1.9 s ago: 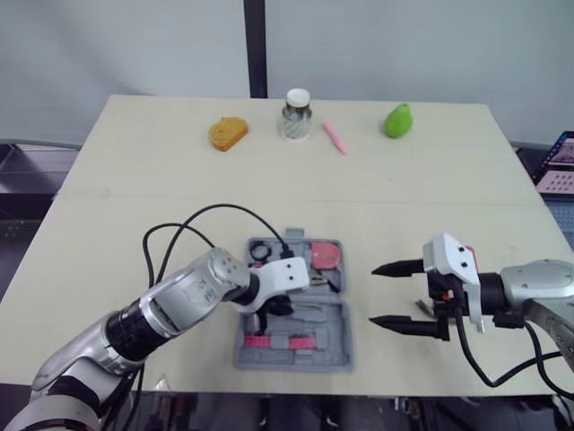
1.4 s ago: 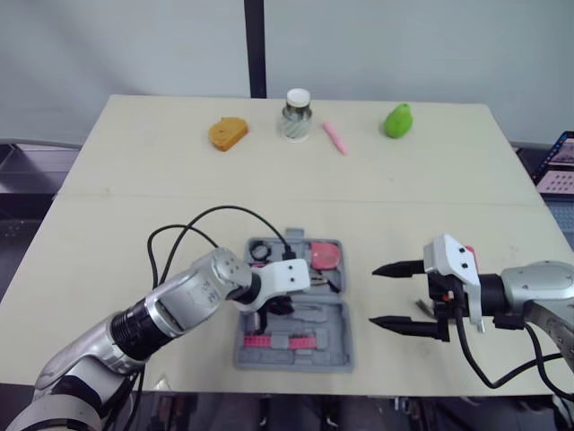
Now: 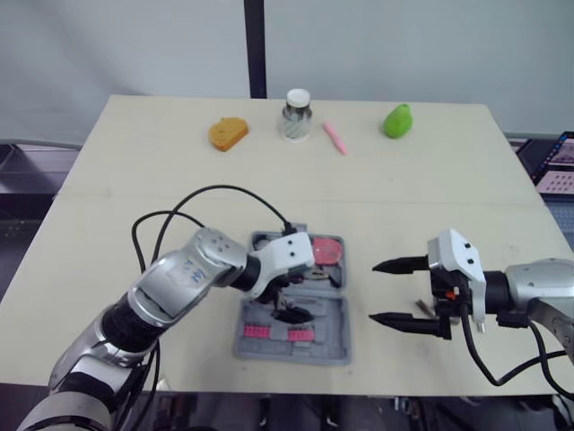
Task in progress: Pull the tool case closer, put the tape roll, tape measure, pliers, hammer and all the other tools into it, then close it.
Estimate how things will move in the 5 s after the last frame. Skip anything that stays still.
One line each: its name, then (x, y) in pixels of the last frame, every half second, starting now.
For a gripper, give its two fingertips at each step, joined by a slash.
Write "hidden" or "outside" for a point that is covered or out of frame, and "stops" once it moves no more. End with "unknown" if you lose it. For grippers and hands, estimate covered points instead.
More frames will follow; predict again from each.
left gripper: (304, 279)/(315, 318) (298, 285)/(305, 311) (291, 291)/(296, 305) (286, 296)/(288, 300) stops
right gripper: (372, 268)/(369, 316) (374, 265)/(370, 313) (375, 262)/(372, 309) (377, 260)/(373, 306) stops

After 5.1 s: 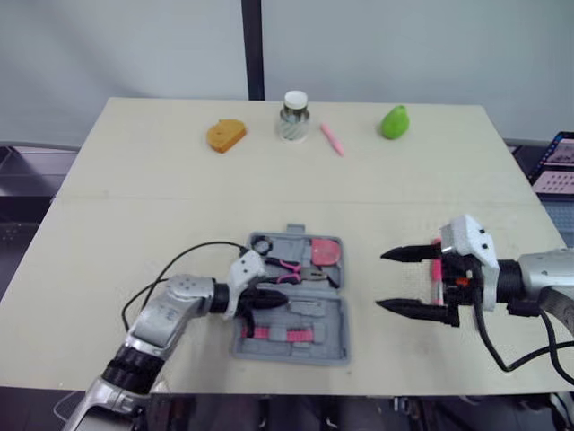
pink-handled hammer: (436, 283) (436, 282) (432, 280) (430, 279) (431, 279) (432, 280) (434, 281) (432, 280) (430, 279) (430, 279) (425, 277)
left gripper: (287, 297)/(289, 301) (147, 270)/(172, 289) (82, 279)/(117, 296) (98, 272)/(132, 290) (164, 264)/(190, 292) (239, 258)/(256, 297) (313, 251)/(321, 303) (319, 253)/(326, 303) (323, 253)/(330, 304) (325, 251)/(333, 301) (326, 247)/(334, 298)
right gripper: (380, 256)/(375, 302) (477, 265)/(454, 285) (521, 269)/(491, 280) (509, 267)/(478, 279) (491, 272)/(460, 281) (475, 281)/(444, 285) (458, 289)/(428, 288) (453, 292)/(423, 291) (448, 293)/(418, 291) (444, 294)/(417, 292) (430, 290)/(418, 294)

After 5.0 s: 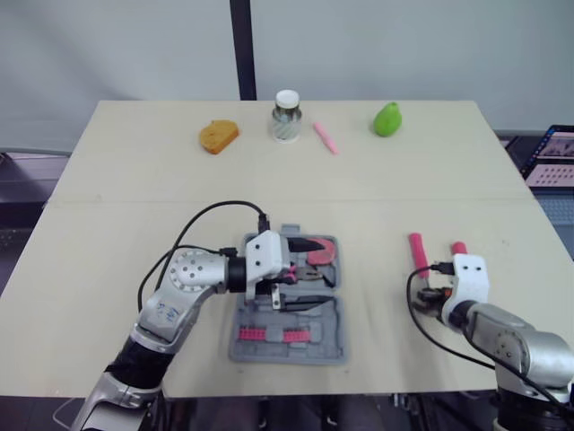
pink-handled hammer: (425, 277) (385, 280) (346, 282) (311, 289) (302, 305) (294, 314) (290, 315) (286, 316) stops
left gripper: (326, 247)/(334, 298) (280, 271)/(294, 319) (234, 295)/(254, 340) (204, 318)/(229, 361) (199, 320)/(228, 362) (196, 320)/(227, 362) (195, 320)/(226, 361) (195, 320)/(226, 360) (195, 319)/(225, 359) stops
right gripper: (430, 290)/(418, 294) (396, 288)/(388, 293) (363, 286)/(359, 293) (335, 289)/(332, 296) (323, 301)/(321, 309) (314, 309)/(312, 317) (310, 311)/(308, 318) (306, 312)/(304, 319) (304, 314)/(302, 321) (303, 313)/(301, 321) (289, 277)/(280, 317)

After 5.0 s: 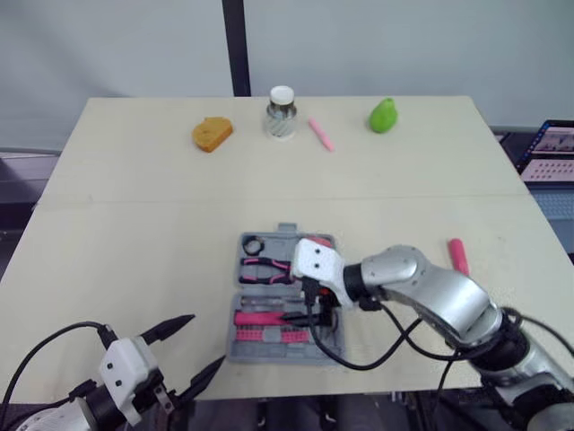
left gripper: (196, 315)/(226, 355) (198, 310)/(228, 350) (201, 307)/(230, 347) (201, 307)/(230, 347) (201, 307)/(230, 346) (203, 304)/(233, 344) (205, 303)/(234, 343) (204, 300)/(234, 339) (176, 282)/(205, 313) (108, 279)/(142, 301) (72, 287)/(109, 306)
right gripper: (289, 277)/(280, 317) (283, 294)/(278, 312) (280, 309)/(278, 314) (280, 313)/(278, 317) (280, 315)/(278, 319) (280, 316)/(279, 321) (282, 318)/(280, 323) (286, 318)/(284, 323) (347, 288)/(340, 307) (455, 278)/(435, 299) (515, 285)/(488, 299)

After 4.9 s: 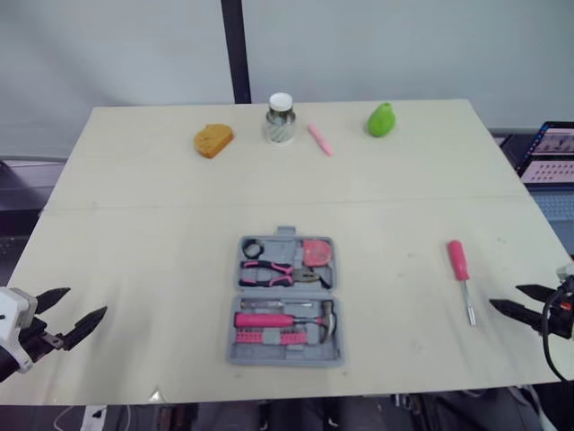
clear tester screwdriver: (276, 304) (274, 304) (275, 304) (276, 304) (277, 304) (277, 304) (273, 304) (271, 304) (269, 306) (266, 307) (264, 307)
grey tool case: (286, 301) (283, 301) (285, 300) (286, 300) (286, 300) (286, 300) (282, 300) (281, 301) (279, 302) (276, 303) (274, 303)
pink-handled hammer: (286, 321) (283, 321) (285, 320) (286, 319) (286, 319) (286, 319) (282, 320) (281, 321) (279, 322) (276, 323) (274, 323)
pink-handled bit screwdriver: (462, 278) (457, 275) (460, 276) (461, 276) (462, 276) (461, 276) (449, 271) (356, 290) (289, 332) (271, 342) (270, 349)
left gripper: (71, 288)/(108, 306) (78, 285)/(116, 305) (219, 256)/(240, 293) (273, 245)/(293, 288) (306, 239)/(324, 286) (307, 238)/(325, 286) (283, 255)/(300, 300) (207, 311)/(228, 356) (175, 347)/(199, 395) (174, 356)/(199, 409) (172, 358)/(198, 409)
right gripper: (515, 286)/(489, 301) (516, 278)/(487, 291) (479, 266)/(445, 275) (470, 267)/(436, 270) (466, 270)/(432, 268) (466, 272)/(441, 272) (450, 267)/(439, 270) (351, 283)/(347, 296) (294, 327)/(292, 337) (275, 339)/(274, 348) (272, 345)/(271, 353)

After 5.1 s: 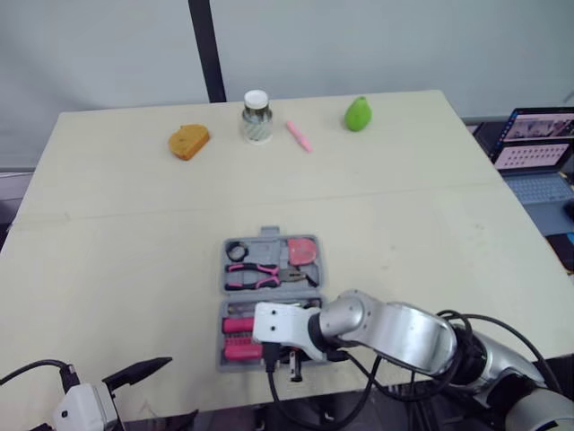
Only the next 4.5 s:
left gripper: (172, 358)/(198, 409) (171, 361)/(198, 411) (174, 360)/(201, 410) (176, 358)/(202, 407) (177, 354)/(203, 404) (177, 352)/(204, 401) (179, 350)/(206, 398) (181, 348)/(208, 395) stops
right gripper: (272, 346)/(270, 355) (270, 347)/(268, 356) (266, 348)/(265, 357) (258, 334)/(253, 371) (245, 333)/(243, 345) (251, 347)/(249, 354) (256, 356)/(254, 361) (260, 355)/(258, 359) (263, 350)/(261, 354) (263, 349)/(261, 353)

